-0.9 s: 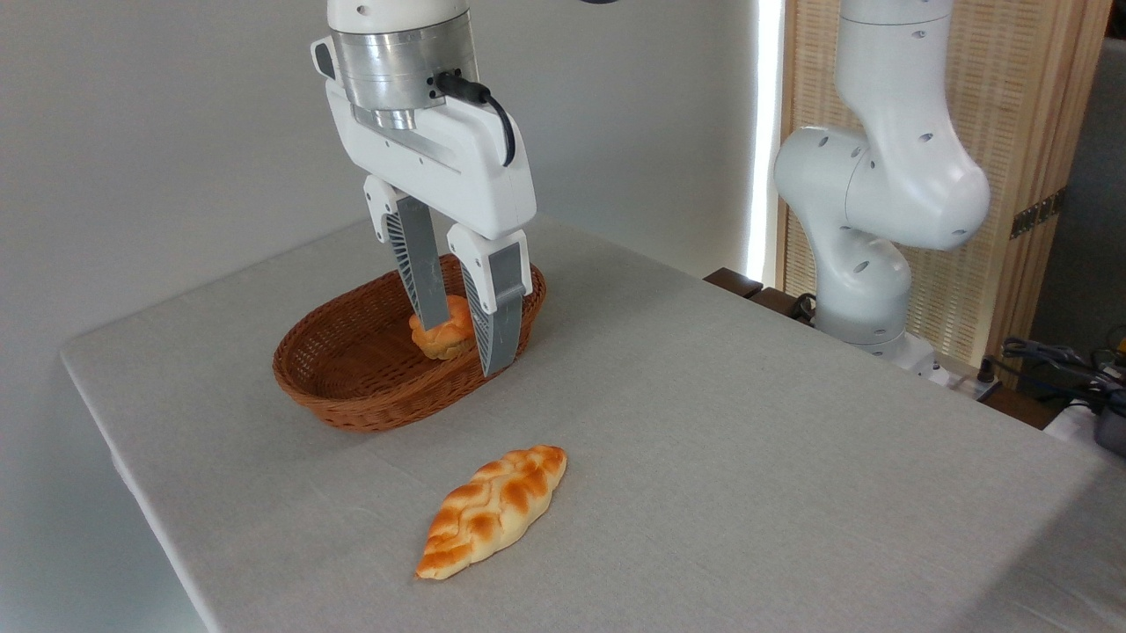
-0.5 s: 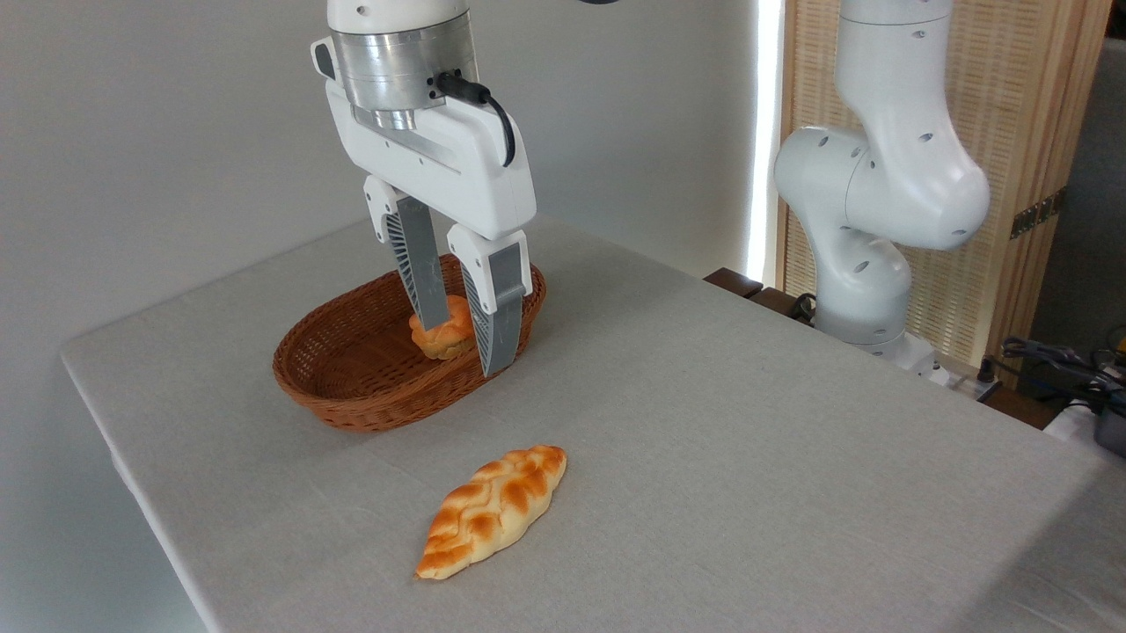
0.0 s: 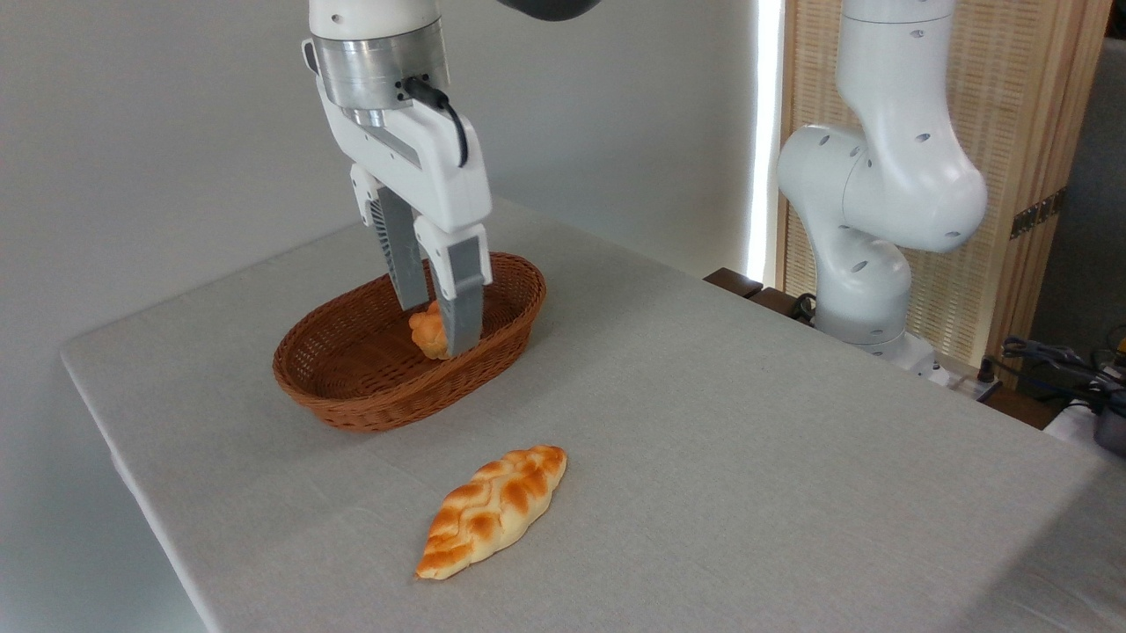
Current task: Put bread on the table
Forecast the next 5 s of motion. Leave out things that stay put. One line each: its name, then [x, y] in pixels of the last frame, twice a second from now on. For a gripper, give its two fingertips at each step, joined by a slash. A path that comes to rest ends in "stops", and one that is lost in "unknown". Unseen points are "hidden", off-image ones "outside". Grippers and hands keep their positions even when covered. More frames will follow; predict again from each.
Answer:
round bread roll: [445, 327] [445, 327] [445, 328] [444, 329] [440, 327] [431, 312] [534, 329] [615, 370] [621, 389] [642, 411] [642, 411]
robot gripper: [464, 352]/[415, 308] [468, 304]/[447, 267] [466, 332]/[454, 292] [465, 352]/[460, 314] [467, 344]/[462, 324] [460, 323]/[451, 306] [561, 337]/[551, 320] [639, 382]/[635, 362] [644, 406]/[644, 378] [642, 415]/[640, 360] [552, 359]/[512, 308]

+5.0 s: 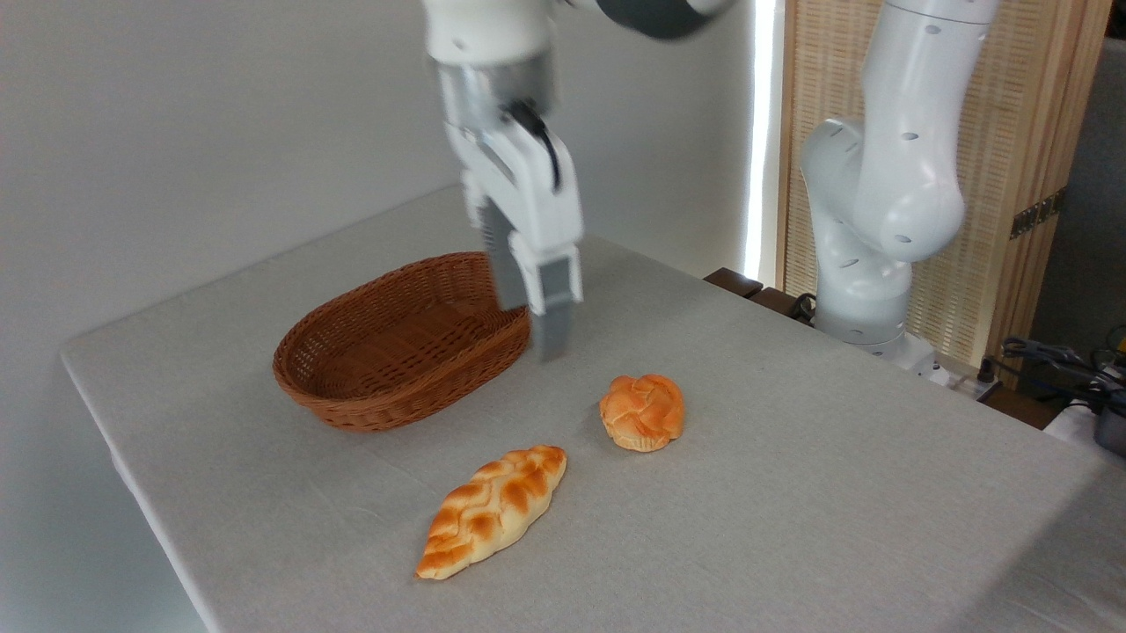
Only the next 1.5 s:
robot gripper: [552, 359]/[512, 308] [485, 343]/[421, 302] [509, 343]/[444, 303] [509, 345]/[445, 304]

